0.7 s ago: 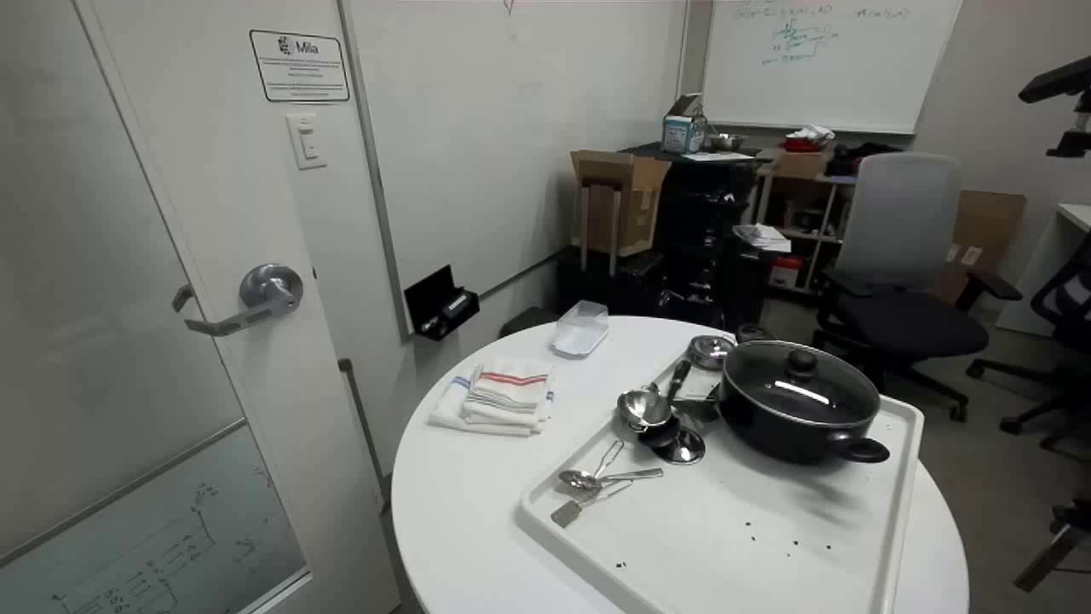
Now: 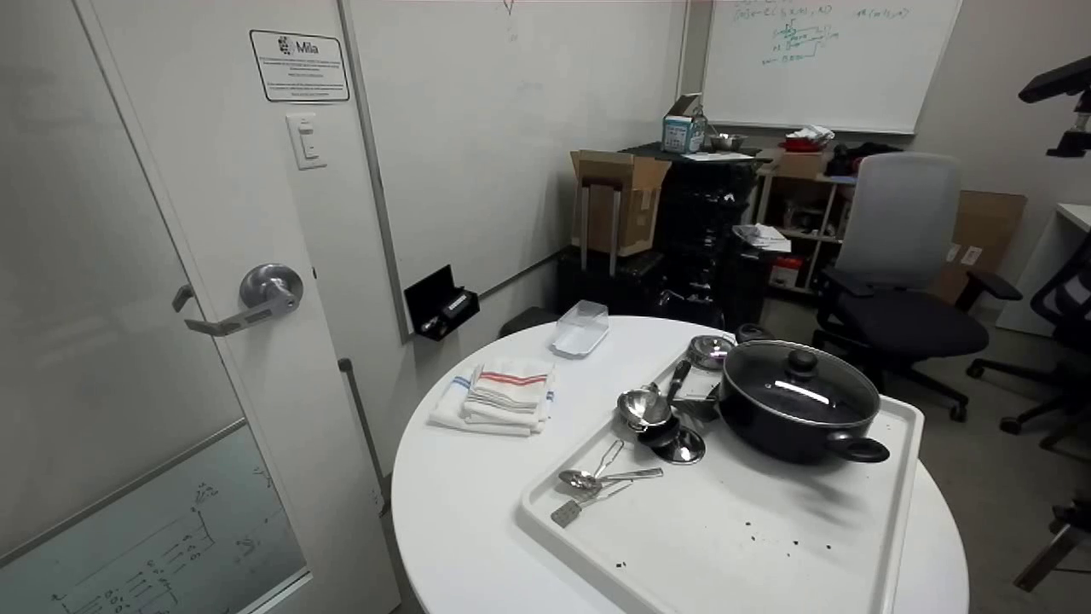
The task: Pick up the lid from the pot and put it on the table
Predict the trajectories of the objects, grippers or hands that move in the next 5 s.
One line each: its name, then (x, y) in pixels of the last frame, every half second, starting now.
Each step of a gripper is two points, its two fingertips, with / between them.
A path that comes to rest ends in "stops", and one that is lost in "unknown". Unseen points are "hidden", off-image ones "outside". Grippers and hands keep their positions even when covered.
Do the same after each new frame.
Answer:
gripper: outside outside outside (966, 231)/(932, 236) (898, 269)/(843, 268) (868, 285)/(808, 282) (856, 302)/(797, 297) (850, 328)/(792, 326) (846, 339)/(789, 338) (842, 351)/(786, 349) (834, 357)/(779, 354)

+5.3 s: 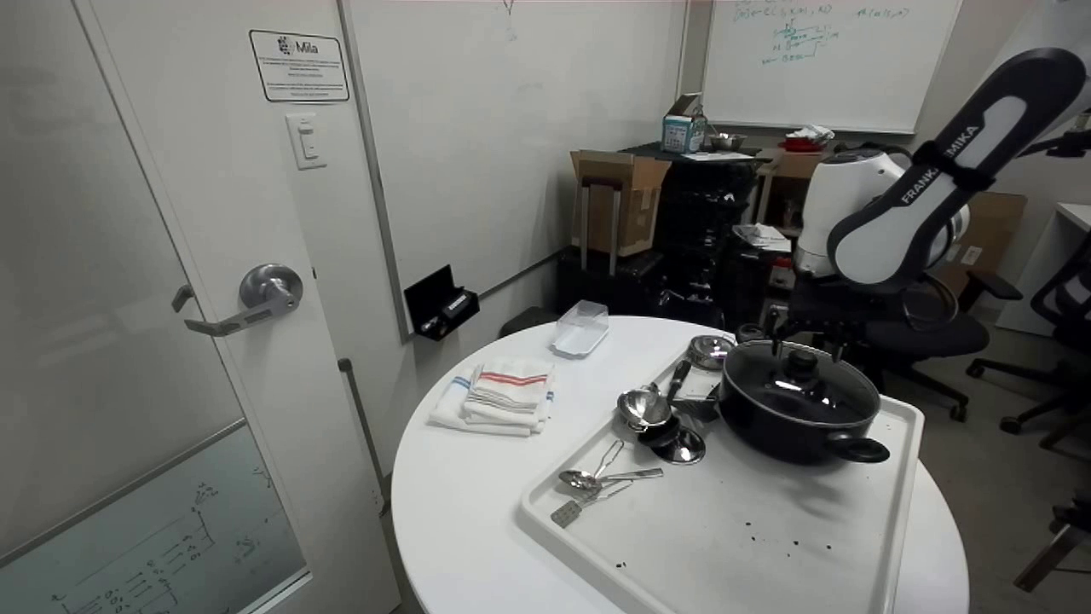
glass lid with black knob: (801, 382) (801, 382) (800, 380) (804, 375) (811, 379) (812, 408) (811, 457) (809, 506) (799, 530) (781, 536) (768, 543)
gripper: (832, 360)/(778, 357) (816, 363)/(787, 361) (815, 363)/(786, 361) (814, 352)/(785, 351) (825, 349)/(795, 350) (817, 365)/(788, 372) (803, 404)/(777, 418) (807, 465)/(786, 485) (803, 491)/(784, 512) (786, 502)/(768, 523) (771, 511)/(753, 531)

